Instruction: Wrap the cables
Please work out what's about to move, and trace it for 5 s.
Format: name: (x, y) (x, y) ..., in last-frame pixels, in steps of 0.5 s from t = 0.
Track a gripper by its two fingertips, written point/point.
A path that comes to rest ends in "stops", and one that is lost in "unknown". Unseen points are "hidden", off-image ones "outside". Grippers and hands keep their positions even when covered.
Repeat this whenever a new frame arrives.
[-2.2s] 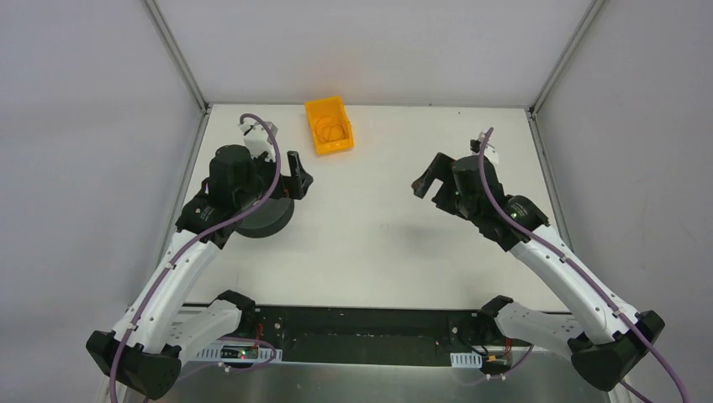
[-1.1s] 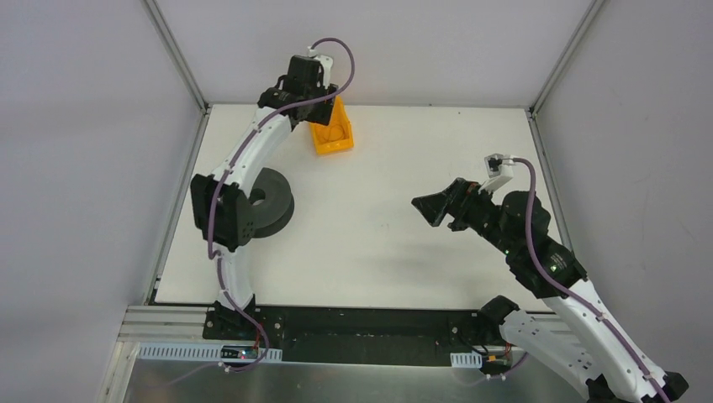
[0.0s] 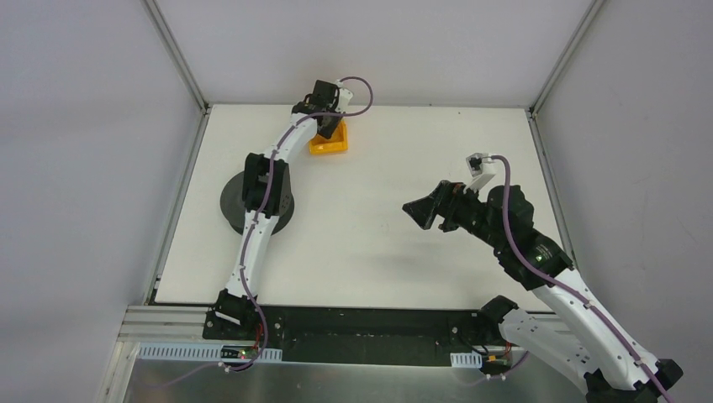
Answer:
thin red cable: (329, 132) (328, 132) (328, 131) (328, 131) (328, 131) (329, 134) (330, 133) (341, 116) (360, 126) (369, 185) (366, 206)
robot's left gripper: (323, 129)/(328, 133) (334, 125)/(334, 125) (334, 90)/(339, 95) (330, 117)/(335, 125) (318, 121)/(325, 133) (323, 133)/(323, 133) (328, 124)/(328, 124) (333, 93)/(333, 93) (348, 104)/(348, 104) (361, 173)/(361, 173) (344, 193)/(353, 195)
robot's right gripper: (405, 205)/(427, 203) (407, 205)/(431, 203) (412, 205)/(435, 206) (414, 206)/(439, 206) (411, 207)/(437, 208) (410, 208)/(436, 208) (414, 206)/(440, 207) (419, 206)/(444, 209) (431, 213)/(458, 221) (433, 220)/(458, 230) (423, 223)/(446, 234)

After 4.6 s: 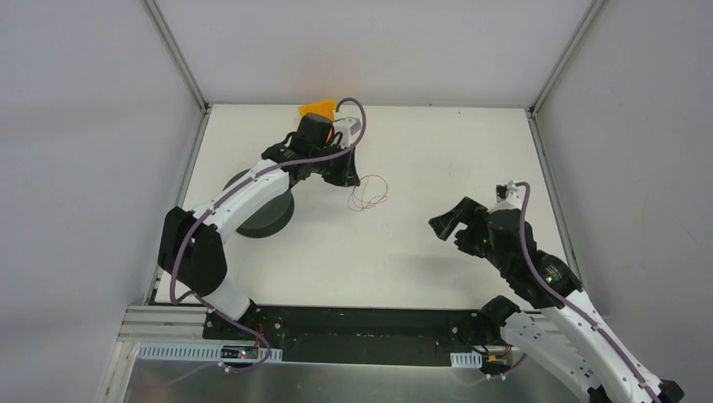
thin red cable: (368, 193) (366, 210) (364, 224) (364, 224) (363, 223) (365, 218) (374, 220) (381, 223) (382, 223) (376, 221) (373, 229)
robot's left gripper: (361, 182)/(361, 182) (338, 192)/(347, 195) (308, 193)/(319, 195) (267, 182)/(281, 183) (270, 183)/(286, 185) (319, 205)/(332, 209) (328, 224)/(340, 224) (333, 233)/(344, 231) (339, 226)/(339, 226) (332, 195)/(332, 195) (342, 198)/(342, 198)
robot's right gripper: (432, 221)/(457, 232) (417, 220)/(436, 228) (377, 229)/(390, 229) (352, 233)/(363, 233) (355, 228)/(355, 228) (364, 213)/(364, 213) (392, 203)/(392, 203) (401, 212)/(401, 212) (410, 213)/(410, 213) (446, 204)/(454, 207) (383, 208)/(397, 203)

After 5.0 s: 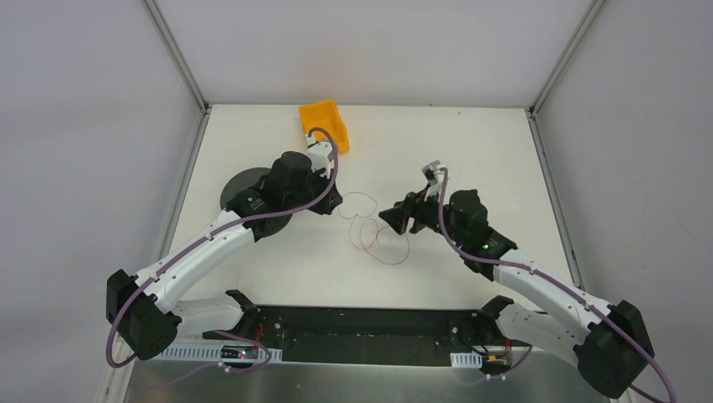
thin red cable: (373, 229) (369, 231) (367, 235) (365, 238) (369, 248) (373, 254) (373, 254) (373, 254) (374, 251) (375, 245) (377, 245)
robot's left gripper: (343, 198)/(343, 198) (347, 203)/(347, 203) (346, 207)/(346, 207) (342, 210)/(342, 210) (336, 197)/(339, 198) (317, 202)/(322, 203) (285, 197)/(294, 198) (285, 196)/(295, 197) (288, 197)/(299, 199) (324, 198)/(334, 204) (348, 200)/(355, 207)
robot's right gripper: (380, 212)/(393, 205) (373, 231)/(376, 211) (377, 238)/(373, 222) (374, 223)/(374, 223) (374, 228)/(374, 228) (367, 219)/(371, 216) (383, 229)/(392, 230) (380, 244)/(388, 245) (385, 249)/(385, 249) (381, 220)/(381, 220) (379, 222)/(379, 222)

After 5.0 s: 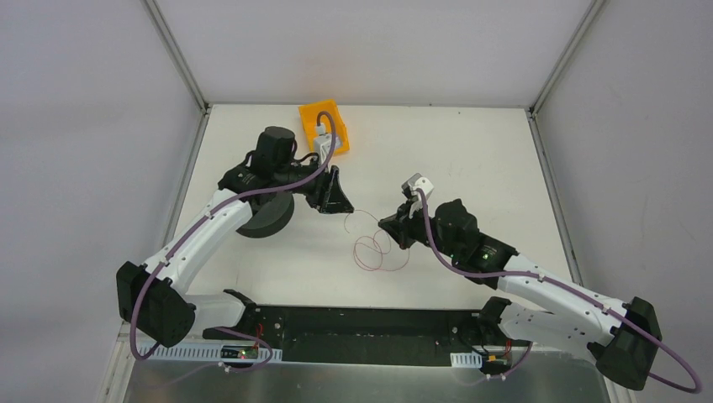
thin red cable: (377, 245) (377, 244) (376, 244) (376, 244) (376, 242) (378, 238) (442, 190) (463, 184) (451, 203) (448, 203) (443, 205)
dark grey spool: (257, 201) (257, 201) (257, 201) (257, 201) (257, 201) (257, 201) (257, 201) (257, 201) (269, 202) (303, 203) (328, 223)
robot's left gripper: (349, 200)/(355, 207) (353, 213)/(354, 214) (352, 215)/(352, 215) (352, 214)/(352, 215) (347, 216)/(347, 216) (335, 201)/(339, 210) (300, 198)/(312, 213) (287, 205)/(297, 218) (279, 200)/(282, 205) (295, 181)/(296, 181) (327, 204)/(327, 205)
robot's right gripper: (379, 222)/(379, 222) (378, 220)/(378, 220) (368, 224)/(374, 219) (361, 222)/(370, 214) (366, 225)/(366, 225) (370, 214)/(370, 214) (473, 126)/(473, 126) (454, 163)/(454, 163) (447, 174)/(447, 174) (445, 178)/(445, 178) (439, 185)/(439, 185)

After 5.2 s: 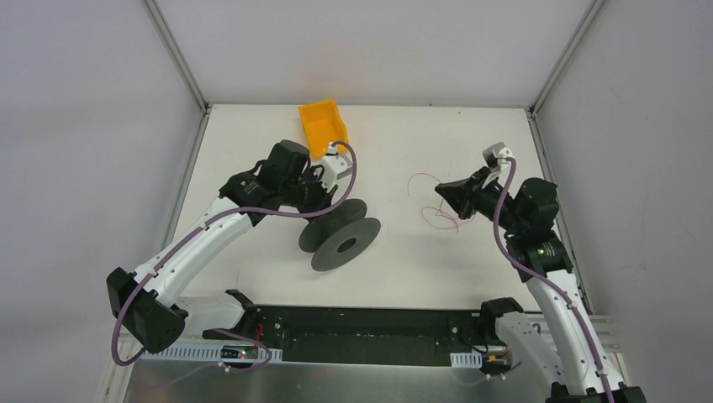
thin red cable: (440, 206) (435, 208) (421, 206) (399, 208) (388, 214) (388, 219) (386, 219) (383, 220) (381, 220) stops
robot's left gripper: (333, 210)/(333, 210) (334, 204)/(340, 212) (309, 181)/(321, 188) (306, 190)/(319, 195) (312, 202)/(324, 211) (322, 205)/(333, 216) (329, 211)/(334, 217) (324, 209)/(332, 218) (323, 211)/(331, 221) (323, 213)/(330, 221) (327, 218)/(327, 218)
robot's right gripper: (437, 186)/(437, 186) (422, 188)/(422, 188) (383, 181)/(383, 181) (349, 190)/(349, 190) (346, 203)/(346, 203) (348, 209)/(348, 209) (347, 207)/(347, 207) (345, 212)/(345, 212) (342, 214)/(342, 214) (339, 211)/(339, 211) (339, 212)/(339, 208)

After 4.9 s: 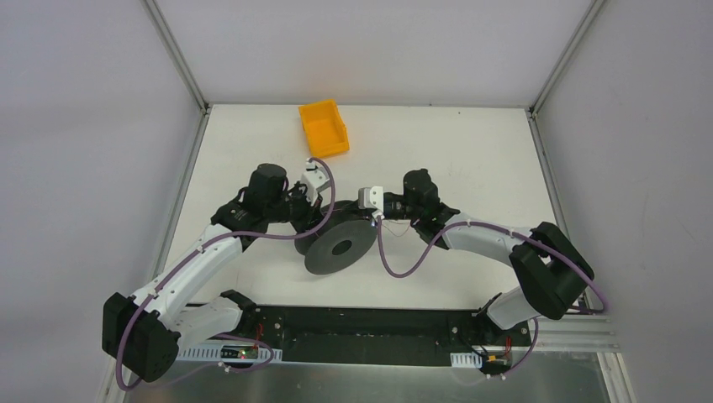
thin red cable: (379, 220) (364, 220) (356, 213) (348, 209) (338, 205) (327, 208) (319, 217) (316, 235) (314, 229) (318, 224) (326, 220)
dark grey spool: (335, 237) (326, 236) (317, 221) (312, 215) (308, 203) (305, 182) (294, 174) (296, 205) (298, 218) (302, 232) (306, 235)
robot's left gripper: (327, 217)/(327, 217) (318, 216)/(318, 216) (304, 202)/(304, 202) (296, 196)/(296, 196) (289, 188)/(289, 188) (281, 173)/(282, 173) (271, 163)/(271, 163) (285, 189)/(285, 189) (289, 196)/(289, 196) (300, 208)/(300, 208) (301, 213)/(301, 214)
robot's right gripper: (339, 210)/(339, 209) (351, 211)/(355, 195) (370, 223)/(377, 208) (358, 231)/(363, 216) (344, 229)/(348, 217) (333, 233)/(333, 233) (323, 255)/(323, 255) (319, 227)/(319, 227) (318, 206)/(318, 206) (332, 197)/(332, 197) (354, 203)/(355, 201)

